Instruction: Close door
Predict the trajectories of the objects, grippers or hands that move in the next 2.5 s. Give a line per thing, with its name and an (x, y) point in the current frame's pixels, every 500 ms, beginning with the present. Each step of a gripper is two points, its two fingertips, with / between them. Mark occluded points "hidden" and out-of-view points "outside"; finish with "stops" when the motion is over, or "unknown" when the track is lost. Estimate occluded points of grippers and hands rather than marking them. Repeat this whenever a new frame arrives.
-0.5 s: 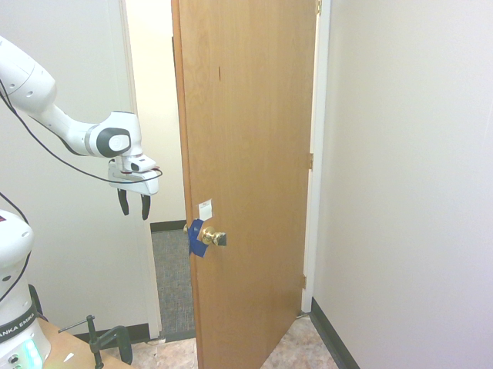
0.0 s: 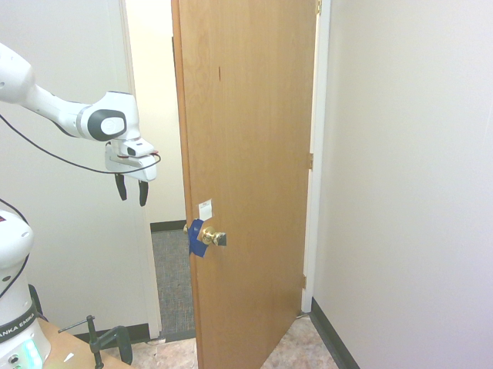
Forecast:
wooden door with brass knob: (246, 174) (246, 174) (246, 174) (246, 174) (238, 171) (224, 166)
white robot gripper with black fingers: (124, 200)/(143, 205) (129, 178)/(144, 185) (161, 179)/(171, 191) (189, 188)/(197, 202) (176, 191)/(185, 203) (134, 184)/(146, 192)

